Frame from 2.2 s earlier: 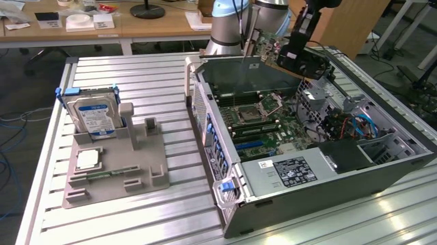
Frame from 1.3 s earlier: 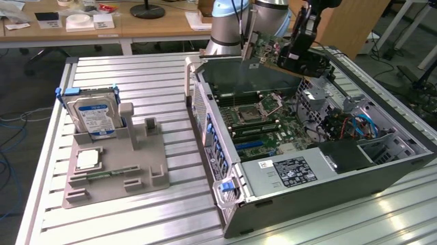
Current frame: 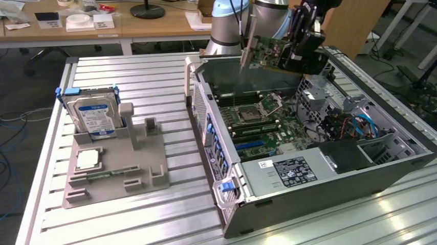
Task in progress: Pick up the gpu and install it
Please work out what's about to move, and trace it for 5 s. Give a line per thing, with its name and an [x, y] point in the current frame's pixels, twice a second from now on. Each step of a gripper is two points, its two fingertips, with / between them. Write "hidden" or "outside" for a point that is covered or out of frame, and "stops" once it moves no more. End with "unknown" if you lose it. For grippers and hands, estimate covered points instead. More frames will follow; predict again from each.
graphics card: [285, 56] [285, 56] [286, 56] [286, 56] [287, 58] [288, 60] [288, 62] [287, 66] [286, 70] [285, 73] [284, 75]
gripper: [287, 65]/[288, 70] [287, 65]/[289, 70] [286, 65]/[289, 70] [286, 65]/[290, 71] [286, 66]/[290, 71] [287, 67]/[292, 72] [288, 69]/[292, 74] [287, 72]/[292, 77] [287, 78]/[292, 83] [286, 81]/[291, 86] [286, 82]/[291, 87]

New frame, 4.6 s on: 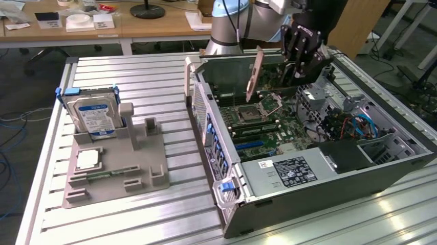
graphics card: [285, 73] [284, 76] [282, 78] [281, 81] [279, 84] [277, 88] [274, 91] [273, 93] [272, 97] [271, 100] [270, 102]
gripper: [286, 81]/[291, 86] [286, 82]/[290, 88] [285, 84]/[289, 90] [283, 87]/[288, 92] [282, 89]/[286, 95] [280, 92]/[284, 98] [277, 96]/[281, 101] [276, 99]/[280, 104] [275, 100]/[279, 106] [274, 103]/[278, 108] [273, 106]/[276, 111]

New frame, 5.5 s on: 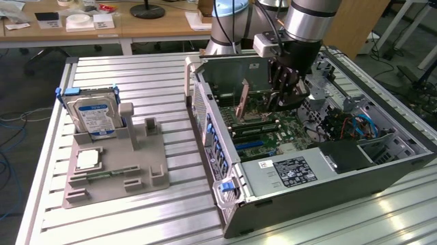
graphics card: [269, 103] [269, 105] [268, 107] [266, 109] [265, 112] [264, 114] [263, 116] [262, 118] [261, 119] stops
gripper: [273, 106]/[276, 111] [273, 106]/[276, 112] [272, 109]/[275, 114] [270, 111]/[273, 117] [268, 114]/[272, 119] [267, 115]/[270, 120] [267, 117]/[270, 122] [264, 119]/[268, 124] [264, 120]/[268, 126] stops

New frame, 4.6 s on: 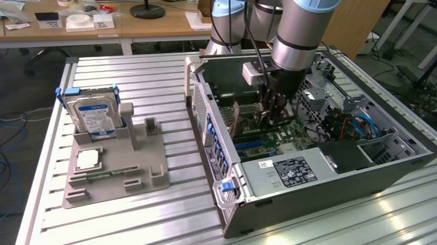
graphics card: [261, 122] [261, 123] [260, 123] [260, 124] [260, 124] [260, 125] [260, 125] [259, 126] [257, 128] stops
gripper: [264, 123]/[267, 128] [264, 123]/[267, 129] [263, 124]/[266, 130] [263, 125]/[266, 131] [263, 126]/[266, 132] [263, 126]/[266, 132] [263, 127]/[266, 133] [261, 128]/[264, 134] [261, 130]/[264, 135] [261, 132]/[264, 138] [259, 133]/[262, 139]

